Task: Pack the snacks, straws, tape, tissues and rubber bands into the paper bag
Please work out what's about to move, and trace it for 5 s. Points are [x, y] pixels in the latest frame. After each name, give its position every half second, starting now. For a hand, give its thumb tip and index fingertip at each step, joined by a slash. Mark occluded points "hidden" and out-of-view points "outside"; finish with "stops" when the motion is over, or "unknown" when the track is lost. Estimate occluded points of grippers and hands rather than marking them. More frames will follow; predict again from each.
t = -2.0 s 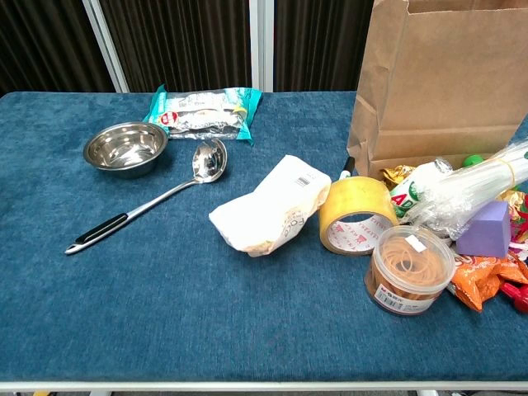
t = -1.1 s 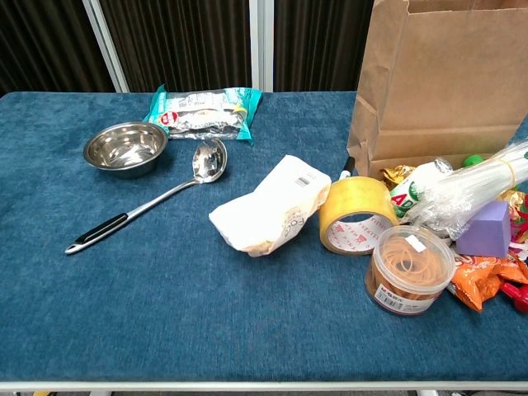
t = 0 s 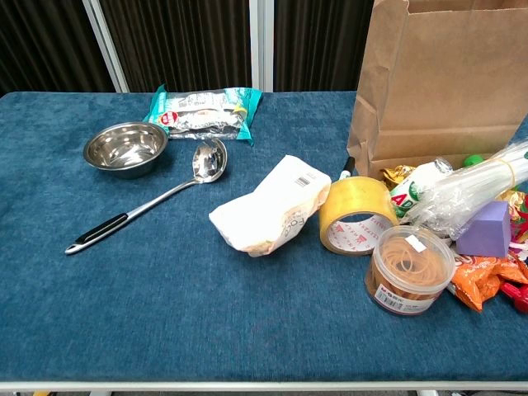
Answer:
pink snack pouch: [521, 229] [521, 229] [521, 229] [521, 229] [521, 229] [521, 226] [524, 210] hidden hidden hidden hidden
robot's right hand: outside outside outside outside [514, 200] [524, 185] outside outside outside outside outside

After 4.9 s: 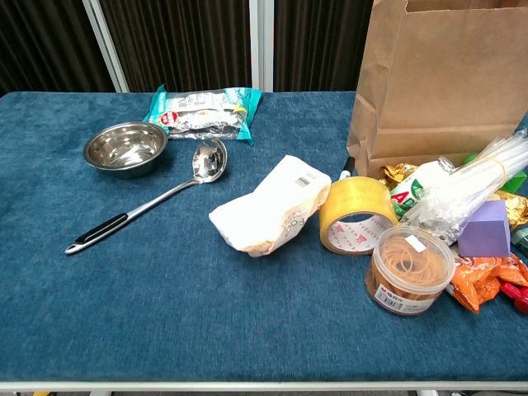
bundle of wrapped straws: [468, 186] [468, 186] [468, 186] [468, 186] [468, 186] [468, 186] [468, 186] [467, 184] [466, 178] [464, 170] [483, 101]
five-fingered robot hand: outside outside outside outside [525, 175]/[430, 107] [526, 205]/[477, 150] [526, 200]/[483, 151] [524, 192]/[482, 143] [507, 182]/[476, 145] [498, 174]/[474, 142] outside

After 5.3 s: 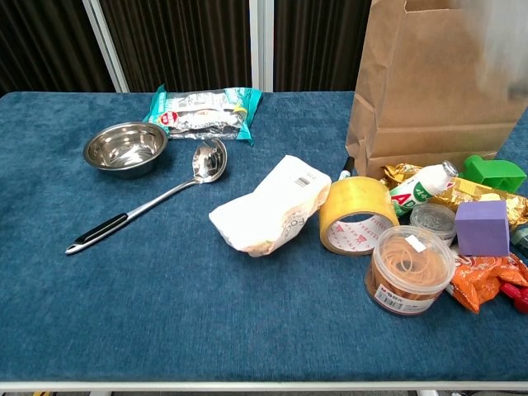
bundle of wrapped straws: [505, 37] hidden hidden hidden [487, 2] [453, 4] [444, 5] stops
five-fingered robot hand: outside outside outside outside outside outside outside [452, 72]/[421, 0] [443, 131]/[401, 57] [424, 212]/[370, 136] [392, 225]/[350, 153]

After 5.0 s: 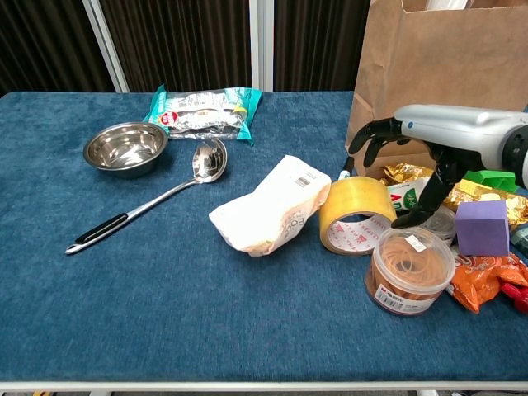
bundle of wrapped straws: [447, 5] [447, 5] [447, 5] [447, 5] [447, 5] [447, 5] [449, 5] [463, 5] [462, 5] [458, 2] [466, 2]
yellow tape roll: [358, 216] [358, 216] [359, 213] [359, 196] [357, 176] hidden hidden [452, 2] [456, 5] hidden hidden
white tissue pack: [272, 207] [272, 207] [272, 206] [268, 202] [266, 212] [277, 251] stops
five-fingered robot hand: [394, 225]/[351, 152] [375, 224]/[345, 170] [371, 224]/[350, 177] [371, 205]/[357, 159] [371, 186]/[358, 134] outside outside outside outside outside outside

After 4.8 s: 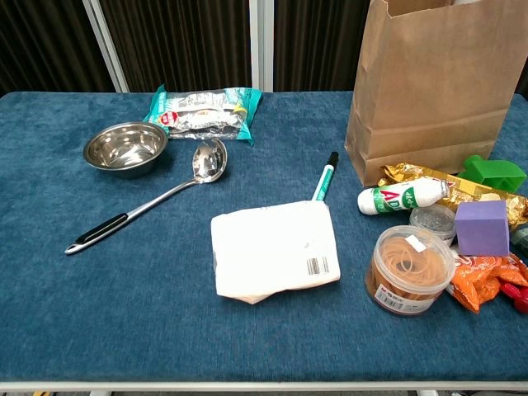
white tissue pack: [275, 250] [275, 250] [275, 250] [275, 250] [281, 257] [304, 276] [290, 221] [254, 62] hidden hidden hidden
five-fingered robot hand: outside [345, 35]/[305, 0] [346, 222]/[262, 136] [322, 271]/[253, 192] [326, 280]/[273, 217] [328, 276]/[312, 246] [310, 219]/[318, 202] [280, 64]/[295, 40] outside outside outside

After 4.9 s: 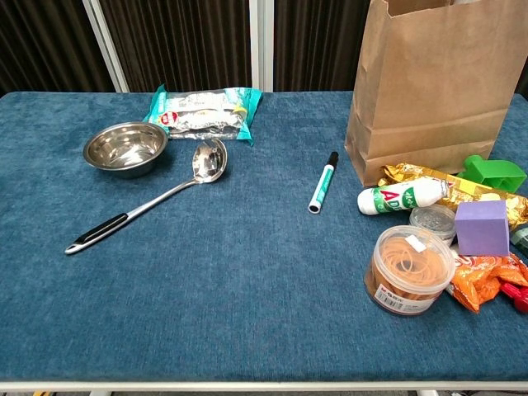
five-fingered robot hand: outside outside outside outside [442, 114]/[351, 35] [488, 235]/[383, 160] [489, 285]/[379, 199] [476, 299]/[377, 218] [458, 300]/[379, 233] [438, 293]/[374, 231] outside

